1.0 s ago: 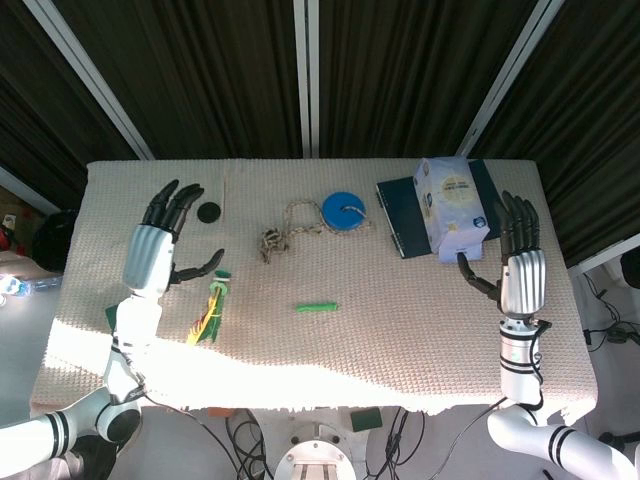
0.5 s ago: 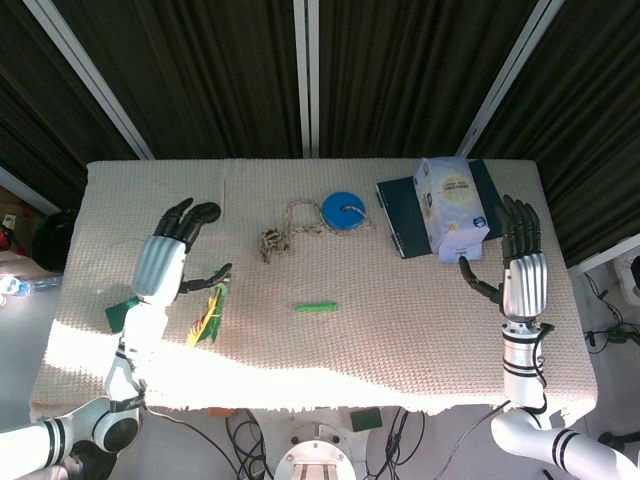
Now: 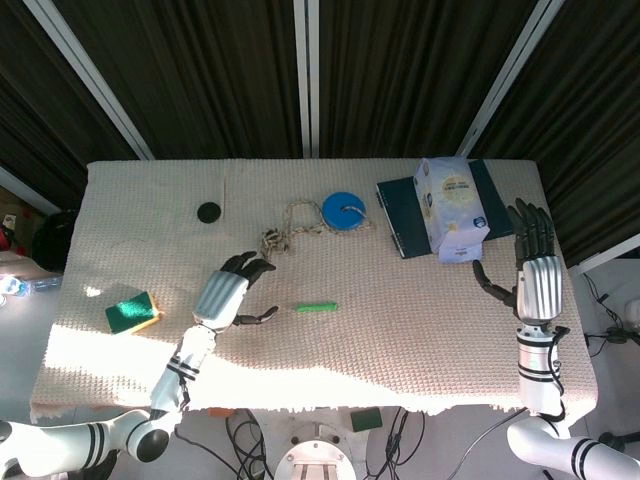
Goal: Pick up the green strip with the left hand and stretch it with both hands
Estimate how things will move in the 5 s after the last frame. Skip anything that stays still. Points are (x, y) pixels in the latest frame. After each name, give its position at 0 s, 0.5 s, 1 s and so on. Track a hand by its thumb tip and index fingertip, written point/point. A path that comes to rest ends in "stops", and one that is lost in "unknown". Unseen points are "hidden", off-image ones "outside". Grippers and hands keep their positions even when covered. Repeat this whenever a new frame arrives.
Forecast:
green rubber strip: (317, 307) (317, 307) (317, 307) (317, 307) (317, 307) (315, 307) (297, 290) (263, 251) (263, 243) (268, 246) (270, 250)
left robot hand: (276, 308)/(274, 268) (311, 320)/(312, 285) (306, 318)/(311, 293) (303, 315)/(309, 300) (302, 314)/(306, 304) (302, 311)/(304, 304) (287, 292)/(290, 286) (254, 252)/(258, 247) (255, 243)/(260, 238) (260, 245)/(265, 240) (262, 248)/(267, 243)
right robot hand: (476, 262)/(510, 207) (474, 268)/(504, 216) (476, 267)/(505, 215) (475, 266)/(504, 216) (475, 266)/(503, 216) (476, 267)/(504, 218) (454, 275)/(480, 227) (398, 294)/(423, 247) (334, 298)/(348, 252) (296, 290)/(299, 252) (289, 276)/(286, 252)

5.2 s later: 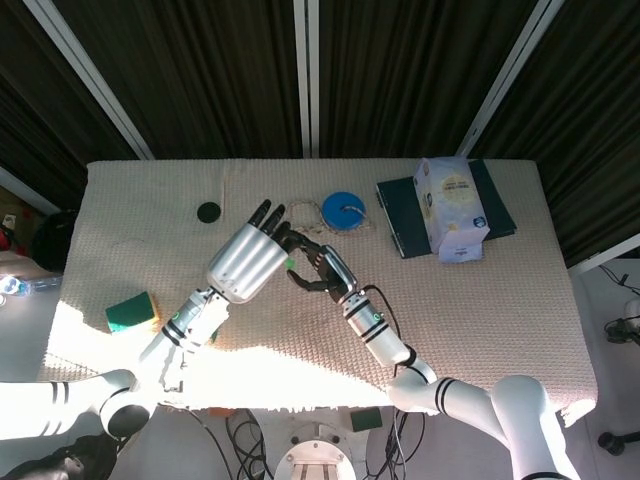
green rubber strip: (271, 251) (270, 252) (266, 254) (265, 255) (265, 256) (272, 259) (284, 263) (293, 264) (279, 265) (244, 269) (239, 270)
left robot hand: (263, 249)/(268, 244) (262, 250)/(267, 245) (259, 252)/(264, 247) (258, 253)/(263, 248) (257, 254)/(262, 249) (261, 258)/(265, 253) (267, 265)/(269, 259) (272, 269)/(273, 263) (263, 269)/(264, 262) (239, 269)/(239, 262) (228, 271)/(228, 263)
right robot hand: (289, 271)/(286, 252) (288, 270)/(286, 256) (288, 269)/(285, 260) (287, 268)/(286, 262) (288, 269)/(287, 264) (296, 268)/(295, 263) (310, 265)/(310, 260) (323, 263)/(323, 257) (337, 257)/(337, 252) (362, 250)/(362, 245) (372, 249)/(372, 244)

